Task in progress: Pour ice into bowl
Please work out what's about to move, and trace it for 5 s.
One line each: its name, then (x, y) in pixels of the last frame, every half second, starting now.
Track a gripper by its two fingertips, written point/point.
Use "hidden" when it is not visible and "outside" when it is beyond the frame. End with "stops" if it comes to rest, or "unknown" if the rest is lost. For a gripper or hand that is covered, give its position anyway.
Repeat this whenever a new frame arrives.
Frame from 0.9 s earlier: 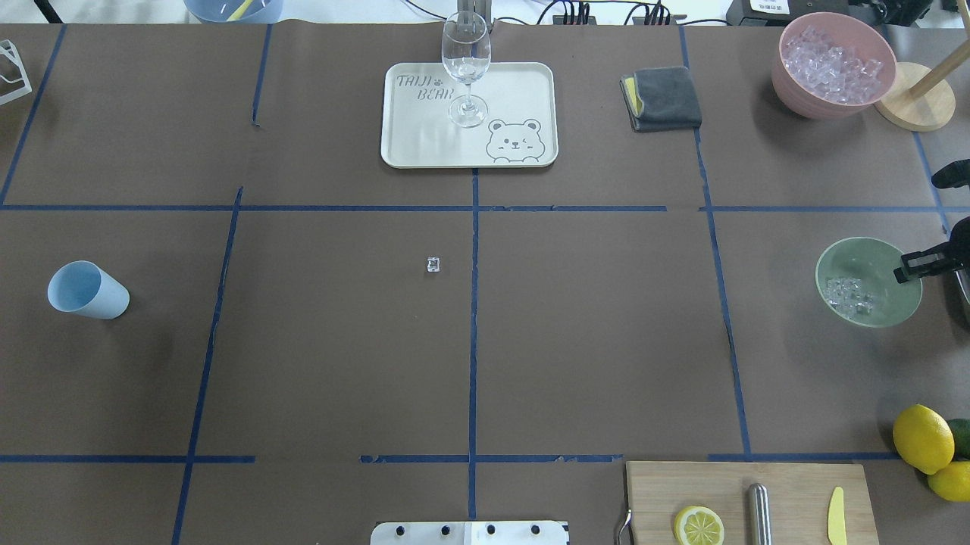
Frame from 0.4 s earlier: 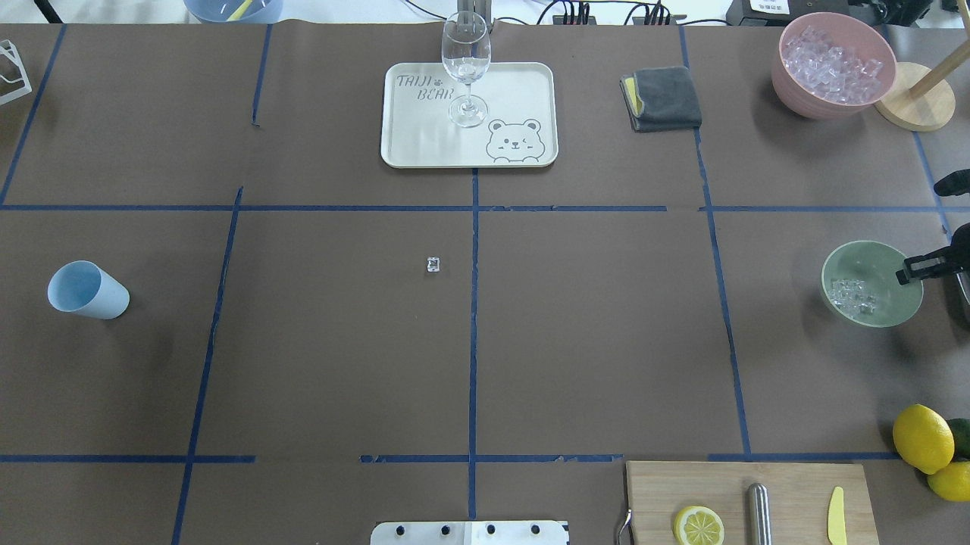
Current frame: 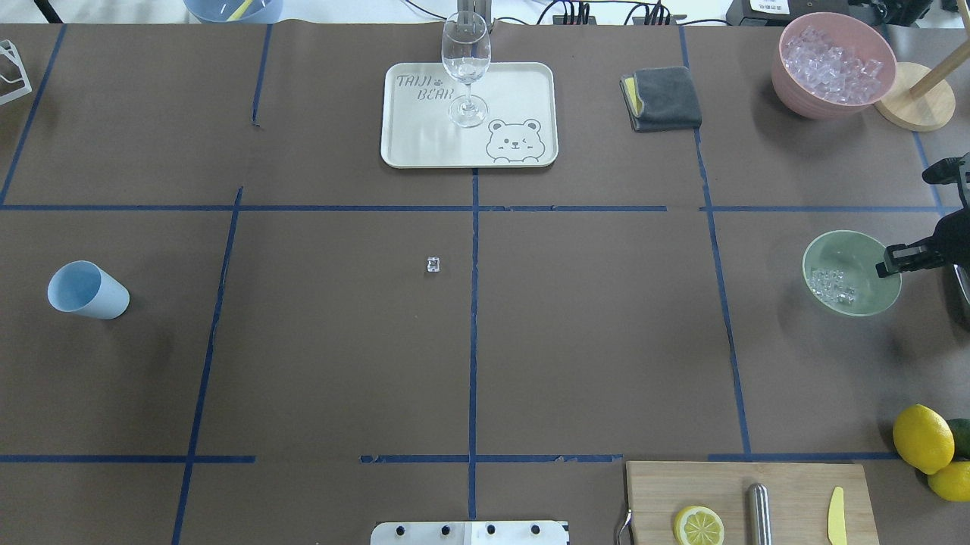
robot's right gripper: (880, 271)/(883, 271) (858, 270)/(891, 267) (876, 261)/(927, 255) outside outside outside outside outside outside outside outside

